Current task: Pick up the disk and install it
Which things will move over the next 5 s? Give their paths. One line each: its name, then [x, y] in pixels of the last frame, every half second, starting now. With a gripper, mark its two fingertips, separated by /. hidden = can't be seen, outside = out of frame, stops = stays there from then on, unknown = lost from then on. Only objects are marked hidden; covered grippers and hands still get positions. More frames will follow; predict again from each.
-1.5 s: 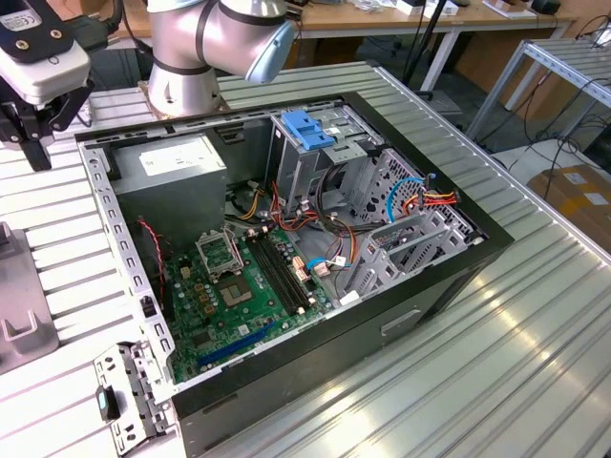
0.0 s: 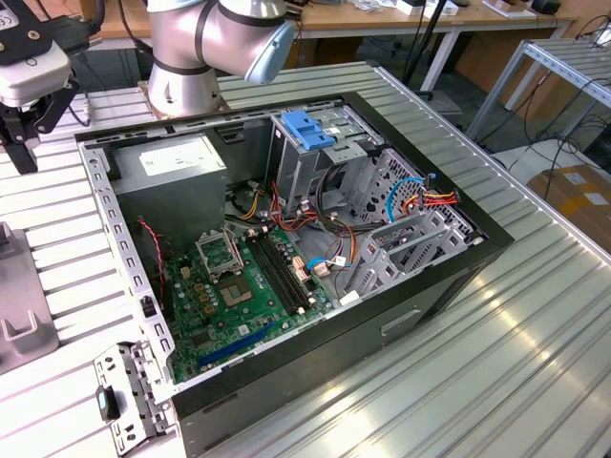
gripper: [30, 171]/[29, 171] [26, 172]/[26, 172] [21, 173]/[20, 173] [16, 174]/[16, 174] [12, 175]/[12, 175] [9, 175]/[8, 175] [4, 176]/[4, 176] outside outside outside outside

